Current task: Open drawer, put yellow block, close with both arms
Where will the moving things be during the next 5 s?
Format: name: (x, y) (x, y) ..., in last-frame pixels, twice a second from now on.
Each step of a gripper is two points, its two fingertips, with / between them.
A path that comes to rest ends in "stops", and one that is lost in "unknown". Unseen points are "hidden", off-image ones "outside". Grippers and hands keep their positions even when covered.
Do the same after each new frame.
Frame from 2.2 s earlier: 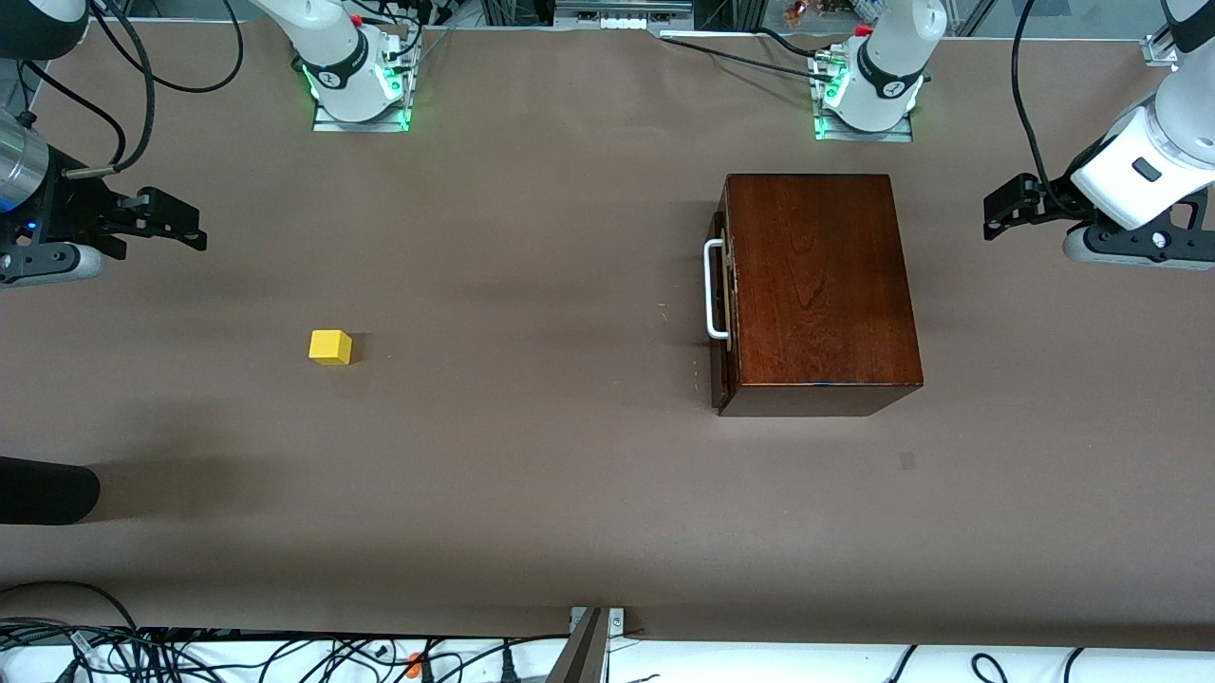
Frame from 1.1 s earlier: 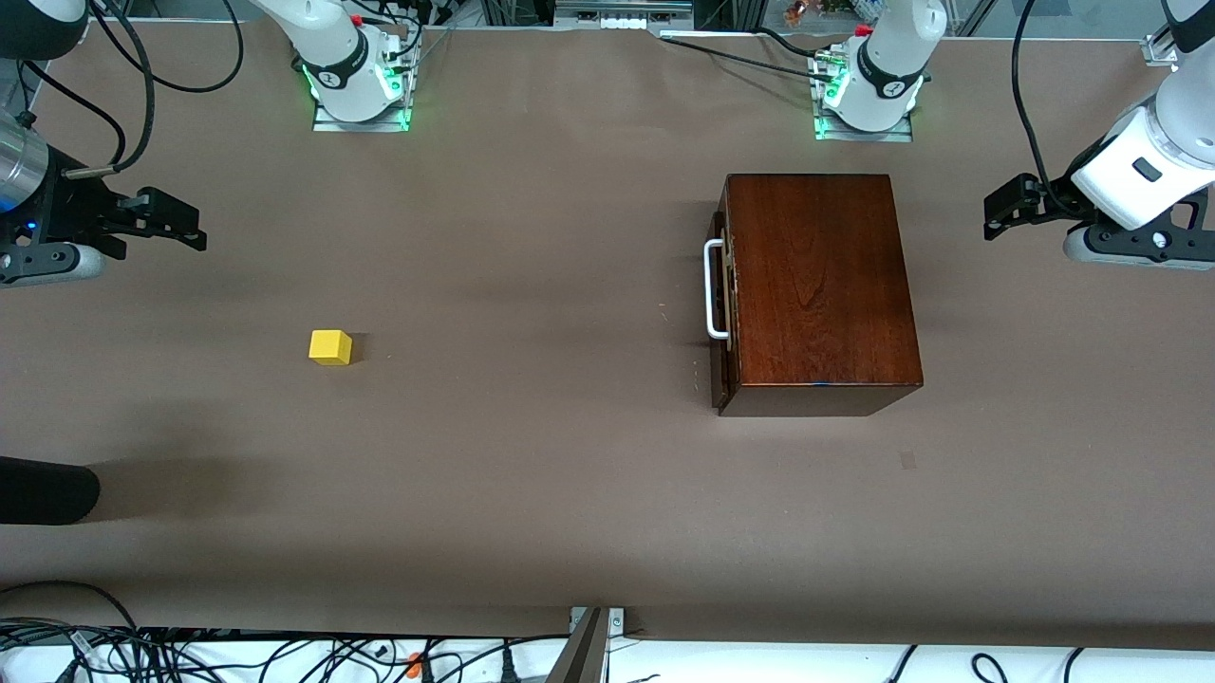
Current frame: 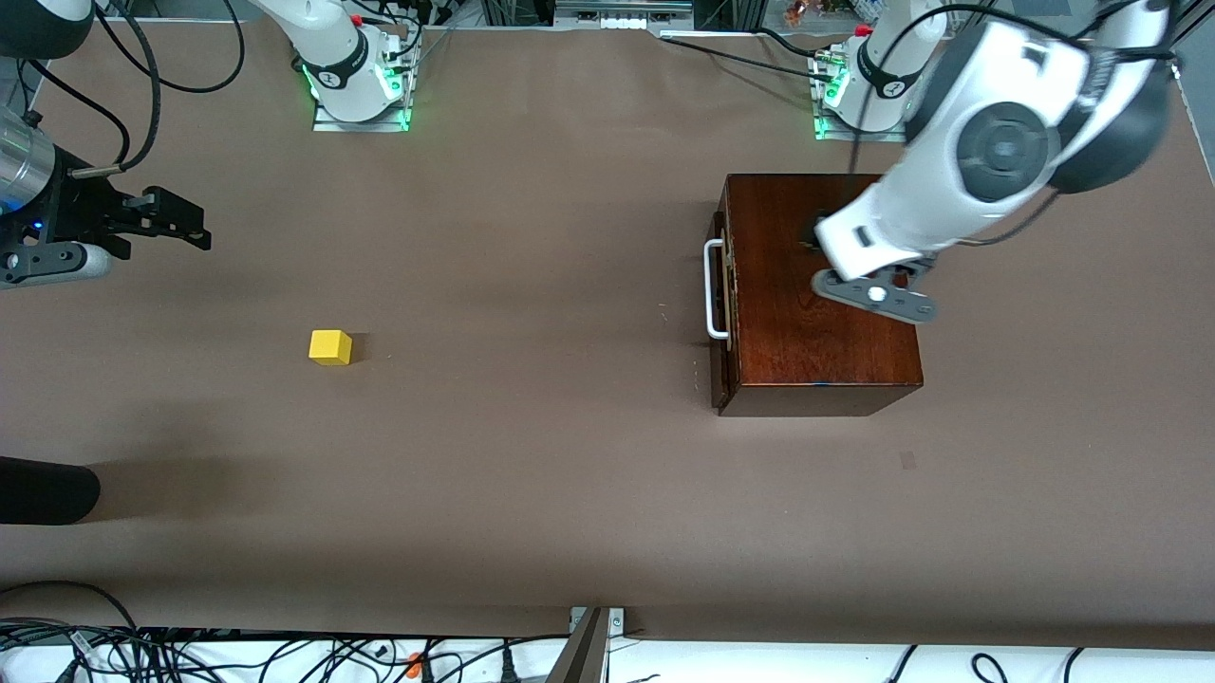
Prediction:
wooden drawer with white handle: (797, 292) (797, 292) (797, 292) (797, 292) (797, 292) (791, 292) (771, 292) (751, 292) (740, 292) stops
robot's left gripper: (813, 248)/(877, 267) (707, 248)/(767, 263) (676, 268)/(732, 277) (667, 282)/(721, 288) (664, 286)/(717, 291) (657, 287)/(710, 288) (635, 288)/(687, 287) (603, 285)/(656, 286) (595, 284)/(648, 285) (585, 280)/(639, 282) (621, 262)/(679, 261)
robot's right gripper: (131, 251)/(204, 242) (129, 251)/(202, 243) (128, 251)/(201, 243) (126, 251)/(200, 243) (126, 251)/(200, 243) (126, 251)/(200, 243) (126, 251)/(200, 243) (114, 250)/(188, 244) (111, 250)/(184, 245) (164, 285)/(231, 280) (223, 312)/(283, 306)

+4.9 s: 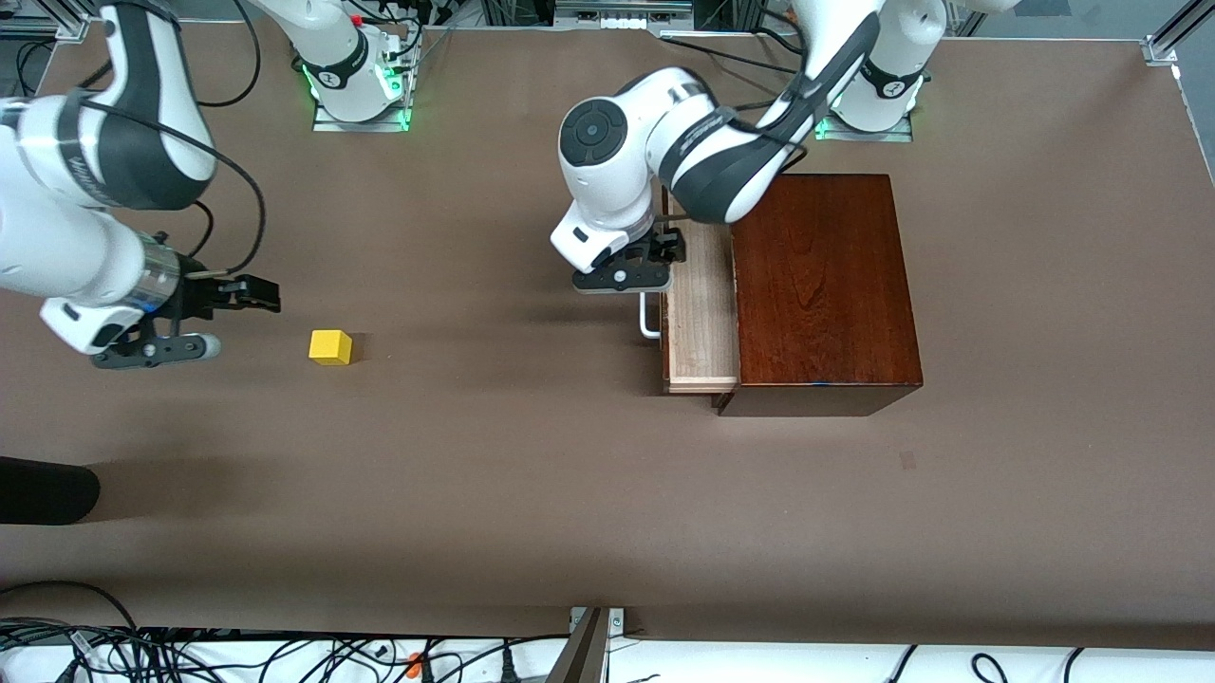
yellow block: (330, 347) (330, 347) (330, 347) (330, 347) (329, 349) (327, 351) (338, 361) (379, 363) (478, 331) (599, 258) (656, 235)
robot's left gripper: (609, 267)/(665, 265) (706, 267)/(772, 270) (886, 284)/(961, 292) (981, 267)/(1056, 273) (987, 219)/(1062, 224) stops
robot's right gripper: (212, 312)/(274, 306) (252, 310)/(307, 305) (277, 332)/(328, 328) (290, 348)/(339, 345) (297, 348)/(341, 346) (307, 349)/(336, 348) (311, 365)/(341, 358) (345, 372)/(375, 353) (464, 341)/(484, 312) (598, 264)/(606, 234) (658, 246)/(661, 217)

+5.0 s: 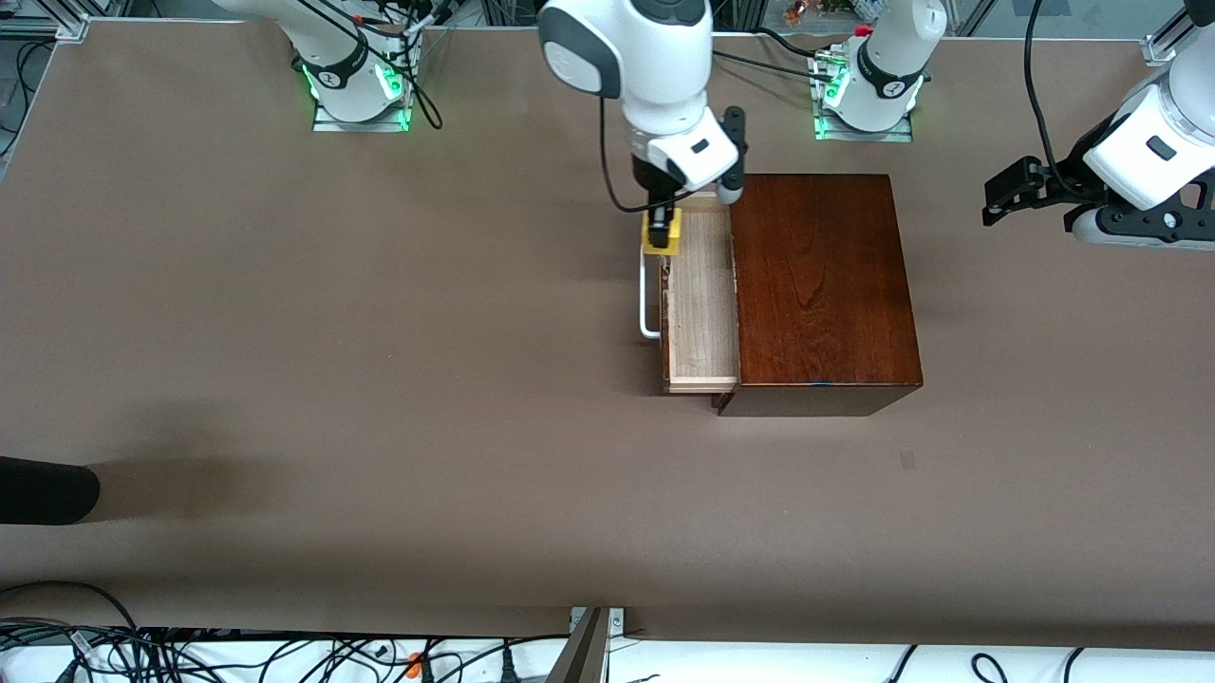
yellow block: (661, 233) (687, 252) (702, 243) (700, 246) (694, 252) stops
robot's right gripper: (662, 246)/(665, 216) (687, 264)/(690, 236) (704, 253)/(706, 225) (698, 264)/(700, 237) (693, 269)/(693, 242) (690, 269)/(690, 243) (688, 271)/(687, 244) (683, 282)/(683, 238) (685, 278)/(688, 229) (553, 330)/(584, 271) (346, 341)/(408, 289)

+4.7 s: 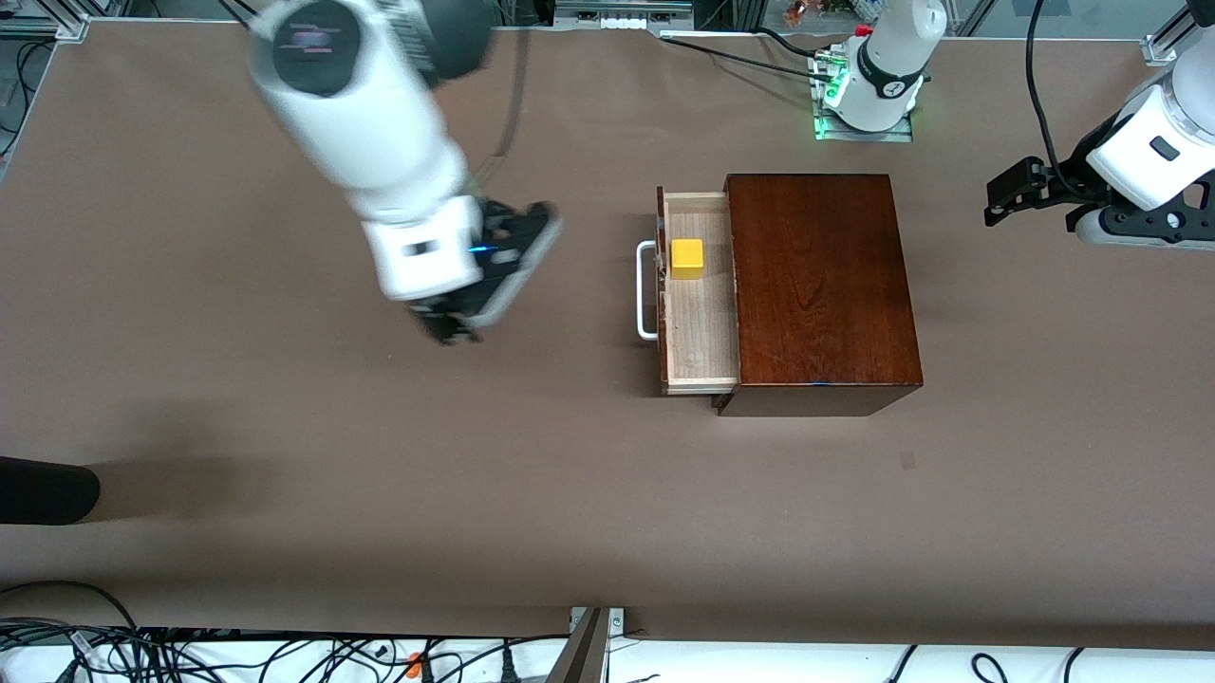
wooden drawer with white handle: (733, 292) (733, 292) (733, 292) (733, 292) (733, 292) (733, 292) (733, 292) (763, 292) (792, 292) stops
robot's left gripper: (990, 218)/(1065, 223) (990, 217)/(1065, 222) (982, 211)/(1057, 217) (853, 162)/(919, 185) (718, 165)/(763, 215) (640, 236)/(645, 293) (610, 263)/(602, 312) (649, 273)/(645, 323) (698, 276)/(699, 328) (700, 274)/(702, 326) (693, 234)/(715, 289)
robot's right gripper: (476, 337)/(520, 278) (296, 333)/(361, 287) (210, 257)/(277, 230) (168, 231)/(241, 212) (142, 233)/(216, 220) (112, 231)/(187, 221) (110, 237)/(186, 228) (111, 240)/(187, 230) (111, 240)/(187, 230) (111, 242)/(187, 233) (106, 248)/(182, 240)

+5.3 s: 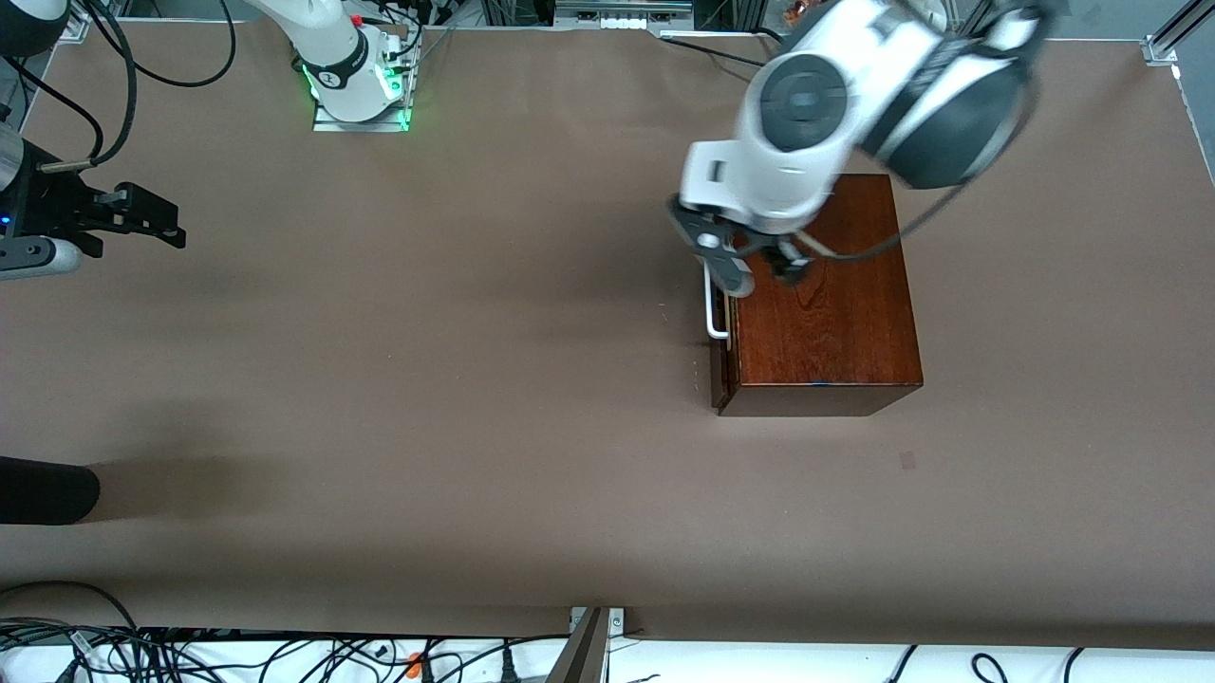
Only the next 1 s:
robot's left gripper: (737, 219)/(776, 272) (863, 225)/(925, 271) (980, 215)/(1055, 230)

